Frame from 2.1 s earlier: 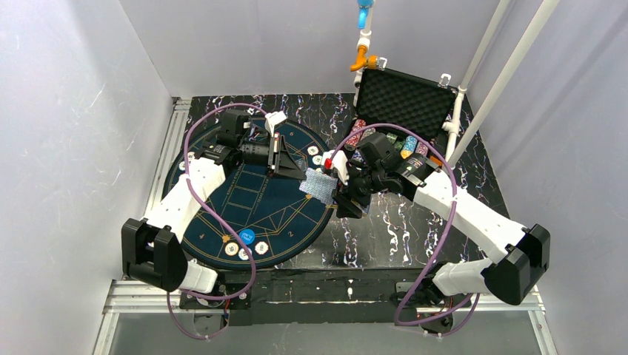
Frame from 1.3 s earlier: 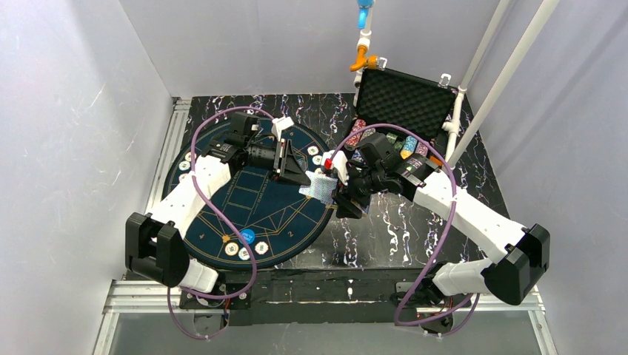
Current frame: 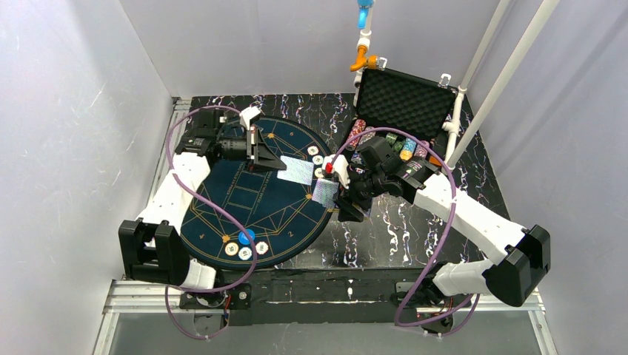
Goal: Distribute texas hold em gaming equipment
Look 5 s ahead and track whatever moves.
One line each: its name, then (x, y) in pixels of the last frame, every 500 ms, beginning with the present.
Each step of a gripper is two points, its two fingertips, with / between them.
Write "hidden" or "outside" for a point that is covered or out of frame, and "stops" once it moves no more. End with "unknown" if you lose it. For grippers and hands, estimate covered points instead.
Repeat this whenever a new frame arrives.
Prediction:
blue-backed playing card: (295, 171) (234, 182) (222, 213) (217, 222) (214, 230) (215, 234) stops
left gripper: (286, 167)/(286, 169) (225, 179)/(223, 181) (216, 208)/(214, 210) (211, 218)/(209, 219) (207, 225)/(205, 227) (207, 211)/(202, 215) (239, 184)/(232, 190) (307, 184)/(298, 187) (323, 183)/(314, 186) (323, 188)/(319, 190) (315, 187)/(313, 189)

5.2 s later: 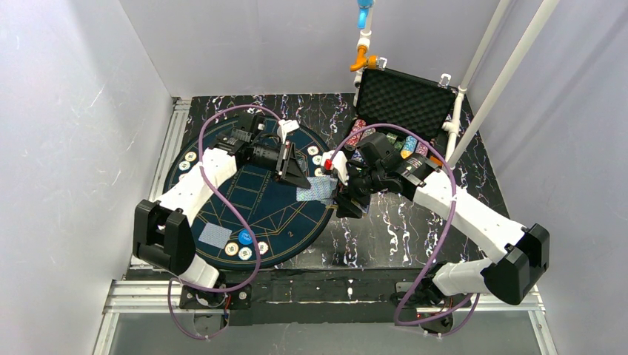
blue-backed playing card: (314, 189) (272, 170) (217, 169) (194, 185) (192, 190) (189, 191) (189, 191) hidden hidden hidden hidden
blue-backed playing card: (327, 190) (327, 190) (327, 190) (327, 190) (327, 190) (327, 190) (327, 190) (326, 188) (325, 185) (317, 178) (304, 173)
left gripper: (311, 185)/(309, 187) (268, 166)/(266, 169) (216, 165)/(214, 168) (193, 181)/(191, 183) (190, 184)/(186, 188) (201, 167)/(195, 173) (256, 154)/(248, 161) (319, 177)/(311, 182) (326, 182)/(320, 186) (314, 176)/(312, 179) (299, 171)/(297, 174)

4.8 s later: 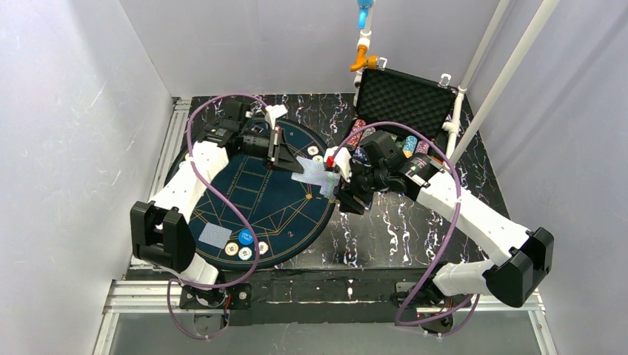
blue-backed playing card: (309, 172) (297, 175) (304, 180) (311, 185) (317, 189) stops
blue-backed playing card: (331, 186) (335, 181) (336, 180) (336, 180) (336, 179) (333, 180) (329, 181) (319, 181) (294, 180) (270, 178) (247, 182)
left gripper: (304, 170)/(302, 173) (292, 173)/(290, 175) (297, 174)/(293, 178) (303, 174)/(297, 181) (304, 168)/(292, 177) (311, 173)/(304, 179) (319, 178)/(315, 182) (316, 181)/(314, 183) (291, 178)/(289, 180) (266, 176)/(264, 178) (242, 179)/(240, 181)

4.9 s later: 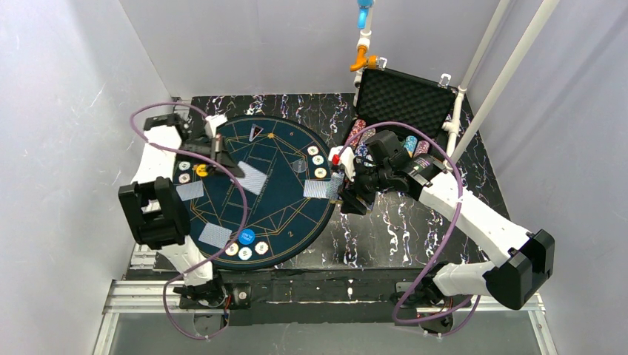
blue-backed playing card: (250, 177) (235, 199) (219, 221) (214, 233) stops
blue-backed playing card: (336, 186) (336, 186) (336, 186) (336, 186) (335, 187) (331, 189) (328, 189) (327, 188) (316, 184) (292, 177) (269, 171)
left gripper: (245, 175)/(243, 177) (231, 196)/(228, 197) (216, 217)/(213, 218) (218, 213)/(211, 216) (255, 176)/(245, 184) (312, 181)/(302, 187) (327, 184)/(318, 190) (324, 184)/(318, 188) (315, 183)/(312, 185) (290, 178)/(288, 180) (266, 174)/(264, 176)

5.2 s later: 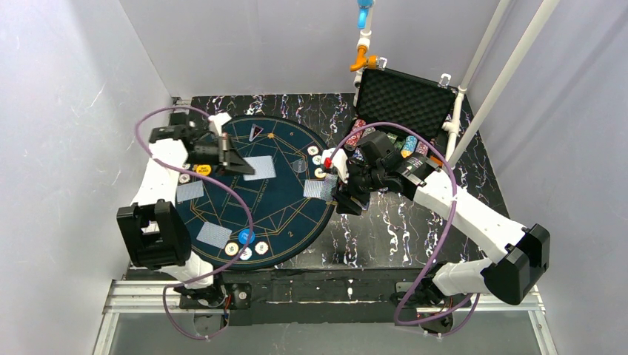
blue-backed playing card: (259, 168) (230, 178) (202, 187) (193, 191) (193, 191) hidden hidden hidden hidden hidden (193, 191)
blue-backed playing card: (330, 188) (330, 189) (330, 190) (330, 190) (330, 189) (329, 186) (328, 183) (324, 181) (319, 179) (316, 179) (318, 186)
left gripper: (255, 172)/(253, 174) (227, 181)/(225, 182) (199, 190)/(197, 191) (186, 187)/(178, 192) (250, 167)/(240, 173) (303, 169)/(294, 174) (328, 185)/(320, 189) (318, 175)/(313, 180) (315, 176)/(312, 179) (314, 178)/(312, 180) (317, 185)/(315, 187)

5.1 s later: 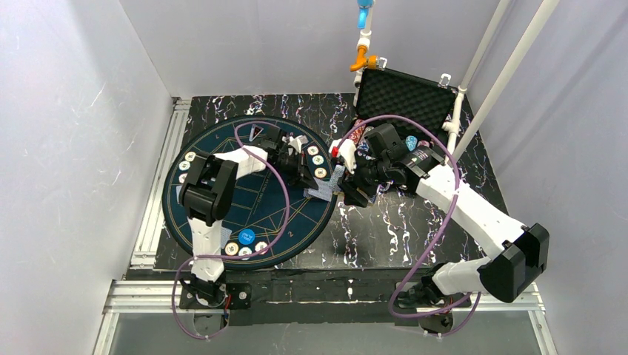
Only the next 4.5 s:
blue-backed playing card: (337, 177) (336, 177) (334, 175) (331, 173) (329, 170) (326, 168) (318, 165) (297, 153) (263, 135) (263, 129)
left gripper: (318, 187)/(316, 189) (311, 174)/(303, 180) (315, 164)/(305, 173) (330, 170)/(323, 176) (326, 168)/(321, 173) (324, 163)/(319, 169) (317, 163)/(313, 167) (294, 151)/(292, 154) (261, 139)/(259, 141) (262, 134)/(259, 136)

